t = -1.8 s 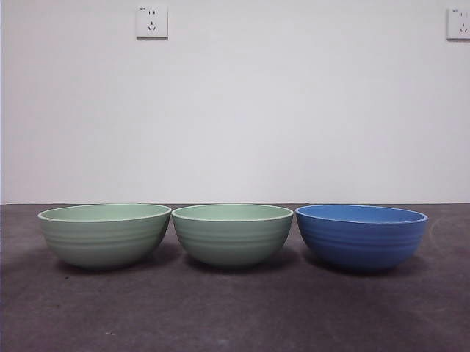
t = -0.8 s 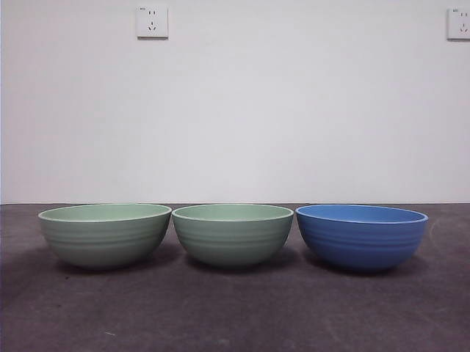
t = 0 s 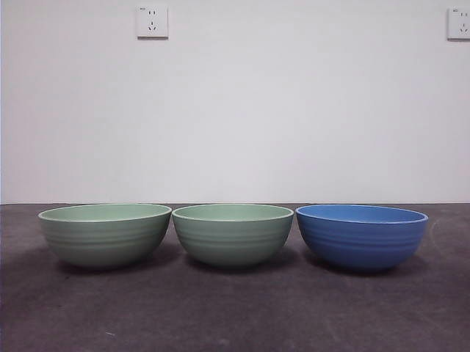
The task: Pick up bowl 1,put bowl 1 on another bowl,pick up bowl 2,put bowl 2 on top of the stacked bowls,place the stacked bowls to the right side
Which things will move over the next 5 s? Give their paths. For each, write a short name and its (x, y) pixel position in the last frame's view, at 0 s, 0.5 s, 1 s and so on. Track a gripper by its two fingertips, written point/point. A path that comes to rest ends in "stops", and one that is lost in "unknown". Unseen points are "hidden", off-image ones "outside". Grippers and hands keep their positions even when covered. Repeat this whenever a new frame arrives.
green bowl: (233, 235) (233, 235) (233, 235) (233, 235) (233, 235) (232, 235) (217, 231) (242, 169) (304, 158) (351, 164) (356, 211)
right gripper: outside outside (308, 37)/(365, 83) (253, 148)/(304, 157) (234, 203)/(281, 200) (243, 216)/(255, 212) (248, 214)/(253, 211) (270, 151)/(275, 148) (334, 139)/(340, 137) (382, 145)/(388, 142) (383, 193)/(389, 190)

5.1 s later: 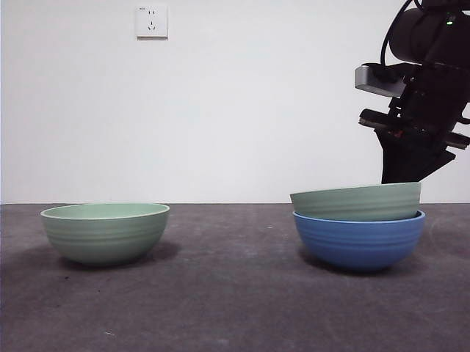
green bowl: (106, 234) (106, 234) (106, 234) (106, 234) (106, 234) (105, 234) (164, 151) (284, 95) (337, 146) (359, 195) (362, 206)
left gripper: outside outside outside (14, 144)/(59, 127) (44, 211)/(85, 207) (57, 217)/(65, 219) (112, 138)/(119, 139) (228, 94)/(235, 92) (278, 141)/(284, 141) (295, 188)/(309, 186) (286, 197)/(325, 190)
right gripper: (383, 197)/(389, 194) (381, 186)/(398, 182) (395, 112)/(423, 114) (403, 67)/(438, 72) outside outside outside outside outside outside outside

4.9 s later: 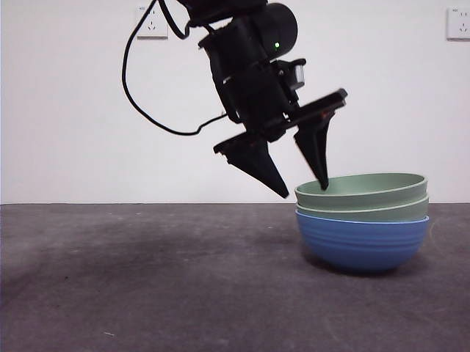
green bowl: (362, 221) (362, 221) (362, 221) (362, 221) (358, 221) (363, 215) (367, 208) (365, 209) (361, 210) stops
green bowl: (362, 206) (362, 206) (362, 206) (362, 206) (358, 206) (364, 201) (369, 197) (365, 198) (361, 199) stops
blue bowl: (362, 238) (362, 238) (362, 238) (362, 238) (358, 239) (362, 229) (366, 220) (364, 221) stops
right gripper: outside (386, 131)/(465, 154) (375, 178)/(452, 200) (380, 211)/(434, 222) (400, 213)/(422, 217) (402, 209)/(420, 214) (405, 205)/(419, 211) (398, 195)/(419, 203) (411, 124)/(442, 136) (444, 48)/(469, 62) outside

